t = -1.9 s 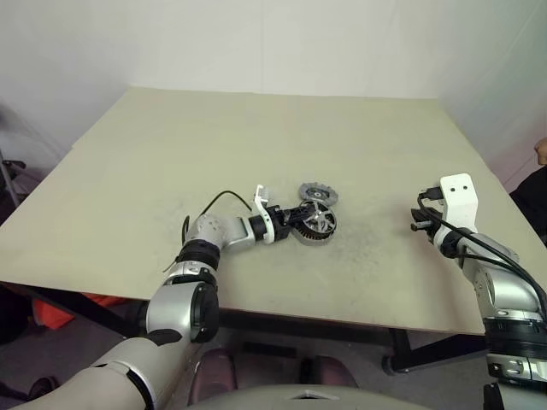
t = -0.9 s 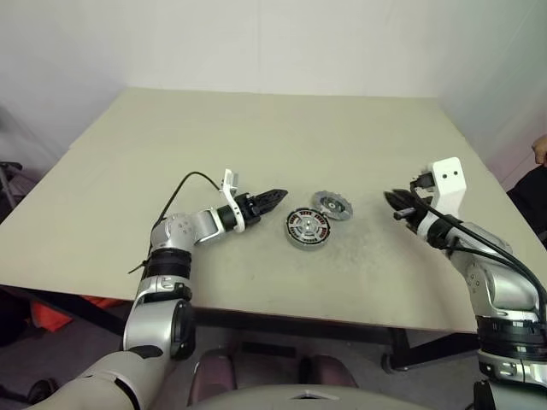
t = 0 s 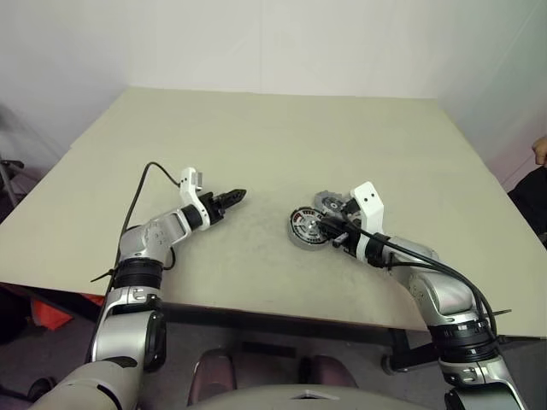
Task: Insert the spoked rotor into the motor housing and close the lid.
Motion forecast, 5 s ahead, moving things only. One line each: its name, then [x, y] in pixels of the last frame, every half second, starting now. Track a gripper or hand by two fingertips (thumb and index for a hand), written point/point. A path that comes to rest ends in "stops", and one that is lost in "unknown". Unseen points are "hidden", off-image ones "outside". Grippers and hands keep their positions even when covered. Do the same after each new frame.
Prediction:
spoked rotor: [309, 225] [310, 227] [312, 226] [311, 226] [309, 225] [304, 225] [304, 225] [303, 218] [308, 208] [304, 207] [303, 208]
round metal motor housing: [309, 229] [310, 230] [312, 229] [311, 229] [309, 228] [304, 228] [304, 228] [303, 220] [307, 211] stops
round gray motor lid: [333, 205] [334, 206] [334, 205] [332, 205] [330, 204] [325, 202] [326, 202] [340, 215] [350, 227] [347, 229] [345, 228]
left gripper: [247, 190]/[246, 193] [244, 190]/[243, 193] [240, 193]/[239, 196] [235, 194]/[234, 196] stops
right gripper: [316, 223]/[323, 218] [338, 214]/[344, 205] [326, 211]/[328, 204] [326, 214]/[326, 207] [328, 216]/[327, 210] [325, 220]/[318, 211] [324, 225]/[318, 217] [329, 230]/[322, 217] [334, 232]/[323, 216] [326, 228]/[309, 209] [327, 230]/[312, 210]
bystander's hand: [543, 162]/[538, 164] [545, 164]/[542, 166] [545, 164]/[541, 166] [544, 165]/[538, 167] [542, 165]/[534, 164] [536, 163]/[527, 161] stops

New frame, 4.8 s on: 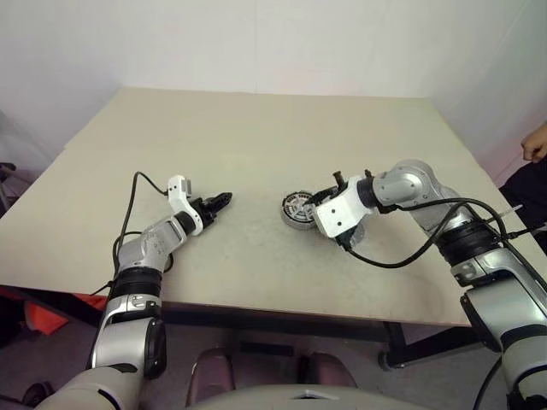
round gray motor lid: [344, 228] [346, 228] [348, 229] [350, 229] [353, 225] [345, 209] [332, 198] [329, 201] stops
right gripper: [322, 225]/[303, 204] [334, 237]/[324, 218] [346, 249]/[345, 232] [346, 252]/[341, 234] [346, 236]/[340, 222] [336, 214]/[332, 205] [320, 201]/[318, 195] [323, 186]/[337, 180] [321, 186]/[347, 179] [313, 195]/[339, 188] [311, 197]/[336, 190]
bystander's hand: [535, 161]/[526, 159] [540, 162]/[533, 162] [545, 164]/[540, 165] [545, 165]/[542, 166] [545, 166]/[543, 168] [545, 167]/[544, 168] [545, 167]/[543, 168] [545, 167]/[543, 168] [545, 167]/[542, 168] [545, 167]/[540, 169] [543, 168]/[537, 168]

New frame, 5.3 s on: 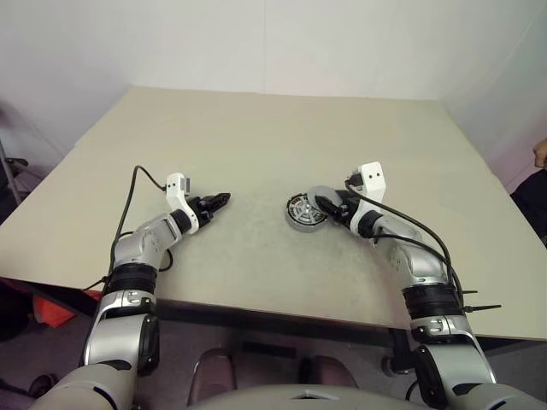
spoked rotor: [307, 211] [303, 214] [299, 218] [299, 221] hidden hidden hidden hidden hidden hidden hidden
round metal motor housing: [307, 214] [303, 217] [299, 220] [299, 225] [299, 229] [301, 233] stops
round gray motor lid: [326, 201] [315, 206] [303, 213] [302, 220] [301, 225] [301, 229] [302, 233] stops
right gripper: [315, 196]/[335, 190] [304, 203]/[323, 194] [293, 211]/[310, 199] [291, 221]/[307, 204] [291, 227]/[306, 208] [291, 233]/[304, 213] [291, 237]/[304, 216] stops

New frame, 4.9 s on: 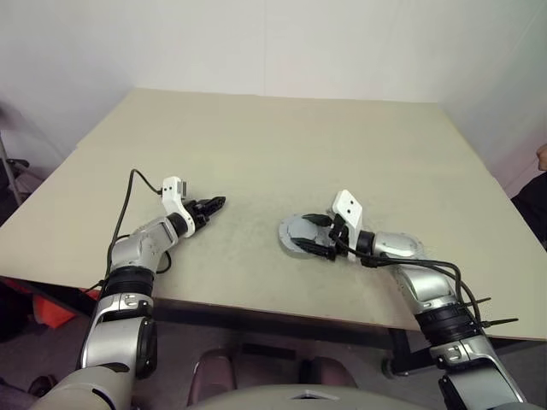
round metal motor housing: [301, 237] [300, 237] [301, 238] [303, 239] [313, 243] [312, 243] [313, 244] [315, 245] [318, 245] [316, 248] [314, 250]
round gray motor lid: [301, 234] [300, 233] [301, 233] [304, 235] [314, 239] [313, 239] [314, 241] [316, 241] [320, 241] [319, 243] [317, 246]
right gripper: [291, 238]/[302, 217] [290, 237]/[301, 216] [290, 238]/[301, 216] [294, 240]/[305, 217] [303, 244]/[315, 220] [303, 245]/[313, 221] [304, 247]/[313, 223] [305, 248]/[315, 224] [310, 245]/[321, 223] [311, 247]/[321, 224] [308, 251]/[317, 227]

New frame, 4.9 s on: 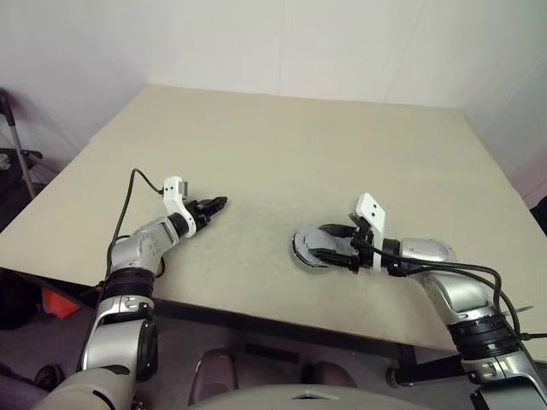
spoked rotor: hidden hidden [309, 253] [309, 254] [309, 254] [309, 254] [309, 254] [305, 248] [303, 235] stops
round metal motor housing: [315, 250] [313, 251] [309, 255] [308, 257] [308, 257] [308, 257] [308, 257] [304, 252] [302, 238] stops
round gray motor lid: [317, 246] [315, 247] [313, 249] [313, 248] [316, 248] [317, 249] [318, 249] [313, 244] [311, 230] [310, 225] [311, 224]
right gripper: [309, 250]/[318, 227] [308, 253]/[315, 228] [306, 255]/[314, 231] [305, 252]/[314, 226] [306, 240]/[318, 210] [330, 286]/[334, 252] [325, 295]/[326, 286] [303, 281]/[304, 278] [294, 259]/[295, 256] [298, 258]/[299, 255] [309, 221]/[310, 218]

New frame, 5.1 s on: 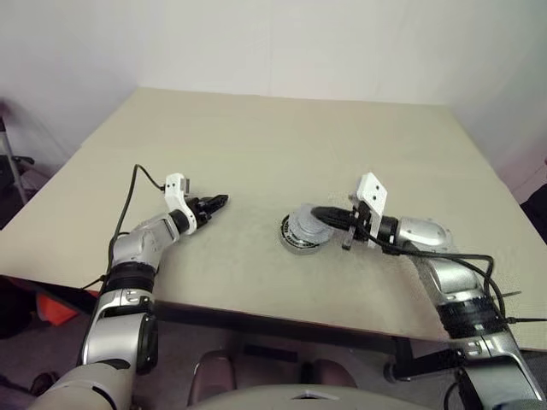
left gripper: [228, 196]/[227, 198] [227, 196]/[227, 199] [227, 196]/[227, 199] [227, 196]/[226, 199] [227, 197]/[226, 199] [227, 197]/[226, 200] [226, 197]/[226, 200] [226, 198]/[225, 200] [226, 198]/[225, 201] [228, 199]/[227, 202] [249, 191]/[248, 194]
right gripper: [311, 212]/[313, 208] [308, 225]/[324, 197] [301, 234]/[316, 207] [301, 234]/[313, 210] [299, 236]/[310, 212] stops

